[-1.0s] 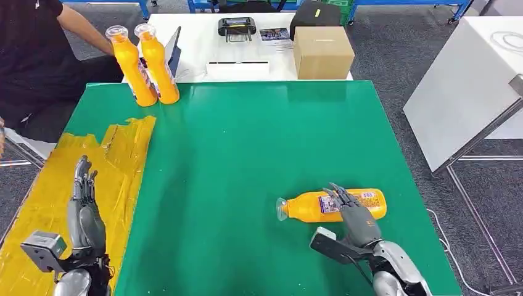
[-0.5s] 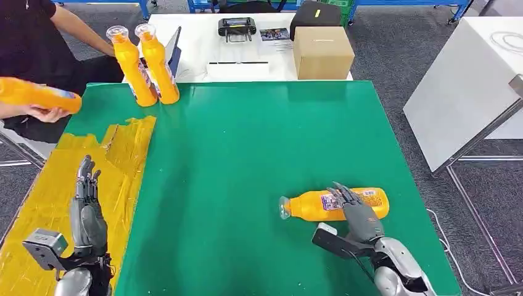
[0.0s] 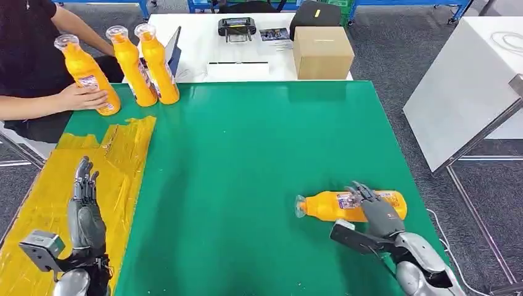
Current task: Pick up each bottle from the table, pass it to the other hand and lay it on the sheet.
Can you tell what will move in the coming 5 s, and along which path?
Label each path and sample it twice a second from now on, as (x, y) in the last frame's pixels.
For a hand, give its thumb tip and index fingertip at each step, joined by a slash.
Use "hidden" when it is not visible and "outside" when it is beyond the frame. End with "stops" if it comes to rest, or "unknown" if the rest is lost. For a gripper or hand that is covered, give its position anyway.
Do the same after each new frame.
orange juice bottle: (354, 206) (352, 209) (353, 210) (361, 212) (353, 203) (332, 195) (277, 199) (243, 193) (201, 191) (176, 193) (157, 205)
orange juice bottle: (89, 76) (101, 73) (108, 72) (108, 73) (105, 78) (103, 78) (105, 71) stops
left robot hand: (97, 173)/(87, 157) (95, 173)/(84, 157) (92, 173)/(81, 157) (93, 168)/(82, 153) (102, 161)/(92, 145) (107, 162)/(94, 148) (139, 201)/(128, 182) (155, 228)/(157, 194) (168, 233)/(168, 194) (165, 231)/(163, 198) (161, 233)/(160, 201)
right robot hand: (353, 219)/(346, 188) (358, 219)/(357, 184) (367, 222)/(370, 188) (379, 228)/(382, 200) (363, 219)/(371, 196) (342, 217)/(352, 191) (291, 236)/(294, 190) (260, 230)/(262, 182) (228, 227)/(225, 180) (205, 225)/(201, 185) (189, 232)/(184, 192)
human hand: (92, 87)/(108, 93) (105, 89)/(119, 95) (113, 89)/(125, 96) outside outside outside outside outside outside outside outside

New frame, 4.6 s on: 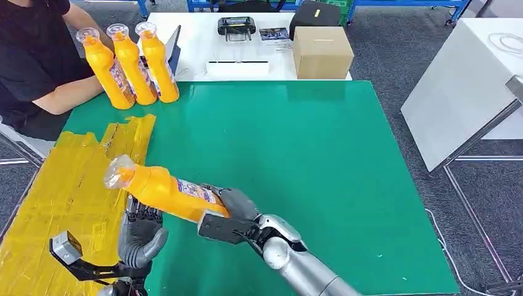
orange juice bottle: (172, 194) (154, 208) (136, 222) (126, 229) (123, 231) (120, 232) (121, 228) (125, 221) (124, 214) (130, 198) (142, 191)
left robot hand: (164, 231)/(162, 199) (161, 233)/(159, 201) (157, 236)/(156, 203) (149, 238)/(150, 206) (139, 241)/(140, 209) (128, 243)/(131, 211) (126, 239)/(130, 206) (129, 232)/(133, 195) (126, 225)/(128, 186) (124, 209)/(110, 173) (131, 210)/(105, 172)
right robot hand: (201, 224)/(196, 186) (186, 234)/(181, 194) (172, 244)/(165, 203) (180, 246)/(172, 202) (202, 243)/(193, 196) (225, 241)/(215, 190) (232, 235)/(221, 185) (228, 228)/(218, 180) (227, 226)/(217, 179) (220, 248)/(215, 197) (219, 254)/(216, 204)

